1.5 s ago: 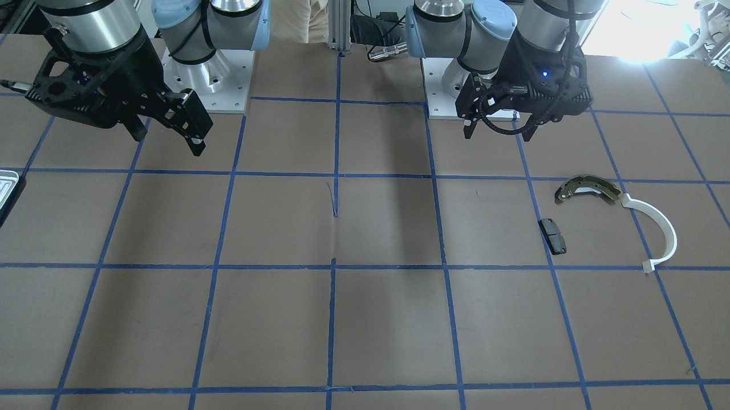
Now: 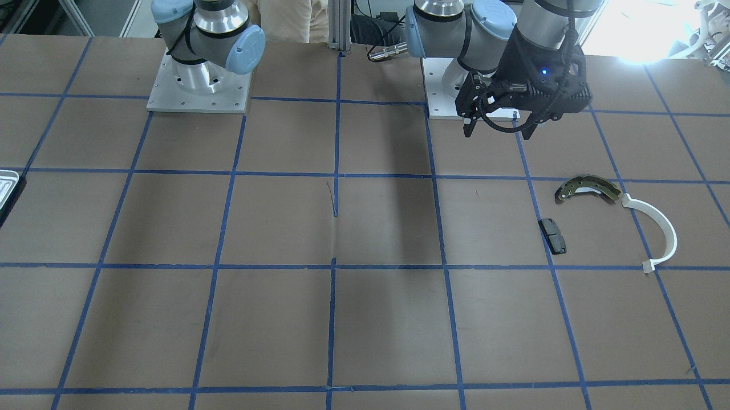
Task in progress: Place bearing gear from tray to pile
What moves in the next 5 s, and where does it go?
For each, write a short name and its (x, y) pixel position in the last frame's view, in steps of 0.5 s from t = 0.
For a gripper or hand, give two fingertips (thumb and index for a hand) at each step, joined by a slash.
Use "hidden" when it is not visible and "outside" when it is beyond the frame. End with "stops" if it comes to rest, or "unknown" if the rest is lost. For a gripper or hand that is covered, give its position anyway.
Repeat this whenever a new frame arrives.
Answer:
robot's right gripper: outside outside outside outside outside outside outside outside outside (115, 188)/(104, 190) (260, 224)/(251, 224)

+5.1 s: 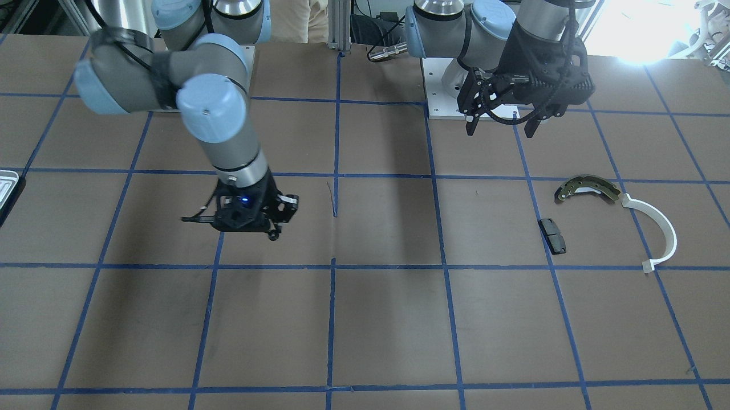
robot's left gripper: (524, 136)/(470, 134) (525, 137)/(472, 135) (525, 136)/(472, 134) (505, 152)/(454, 151) (443, 190)/(393, 188) (392, 219)/(347, 218) (359, 240)/(318, 239) (354, 247)/(315, 248) (352, 249)/(320, 250) (346, 251)/(328, 252) (348, 252)/(338, 253)
robot's right gripper: (278, 229)/(268, 228) (342, 245)/(333, 245) (328, 242)/(292, 241) (174, 207)/(119, 211) (1, 167)/outside outside outside outside outside (15, 178)/(2, 181) (180, 189)/(169, 189)

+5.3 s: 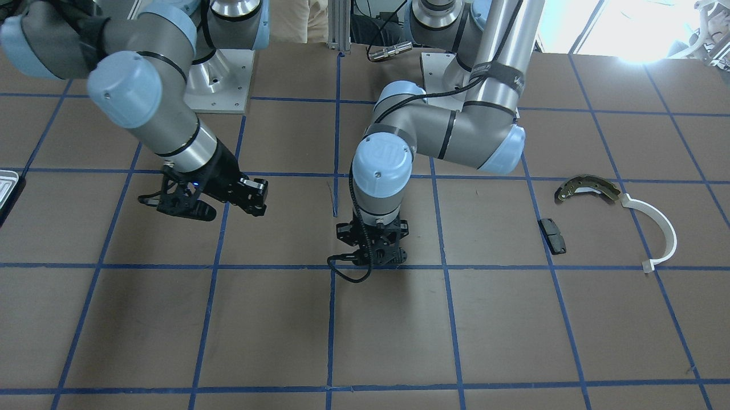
robot's left gripper: (376, 248)/(366, 248) (467, 243)/(455, 243) (543, 237)/(532, 236) (601, 244)/(591, 243) (608, 250)/(598, 248) (616, 254)/(578, 248) (526, 259)/(482, 257) (407, 244)/(365, 249) (349, 230)/(309, 234) (345, 237)/(306, 242) (338, 239)/(300, 244)
robot's right gripper: (262, 210)/(252, 209) (324, 231)/(314, 230) (343, 243)/(333, 242) (345, 248)/(307, 244) (285, 217)/(231, 209) (222, 162)/(163, 158) (176, 157)/(116, 152) (169, 164)/(106, 157) stops

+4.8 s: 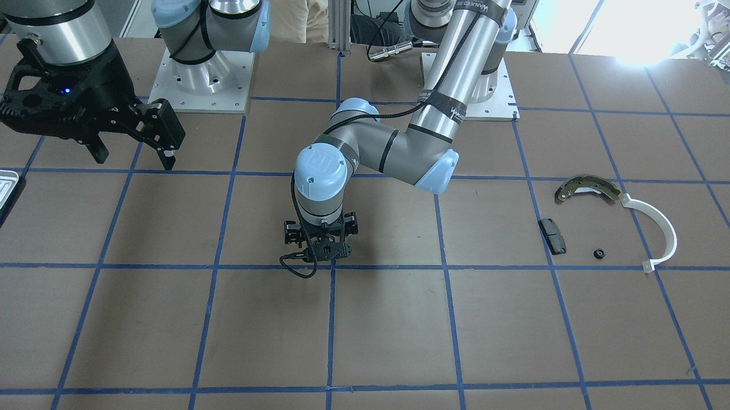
human hand: outside outside outside outside outside outside outside outside (370, 37)/(380, 35) (370, 28)/(379, 29) (370, 19)/(377, 22)
robot's left gripper: (341, 239)/(302, 245) (332, 241)/(304, 244) (321, 246)/(309, 247) (339, 247)/(328, 248) (425, 253)/(414, 253) (536, 241)/(525, 241) (592, 231)/(582, 229) (601, 229)/(586, 225) (609, 230)/(569, 222) (576, 209)/(531, 204) (543, 159)/(489, 156)

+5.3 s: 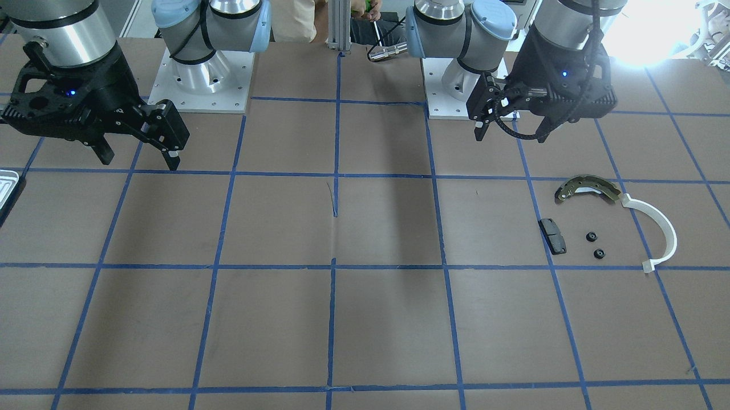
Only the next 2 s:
robot's left gripper: (536, 140)/(480, 138) (529, 124)/(474, 123) (528, 126)/(473, 124) stops

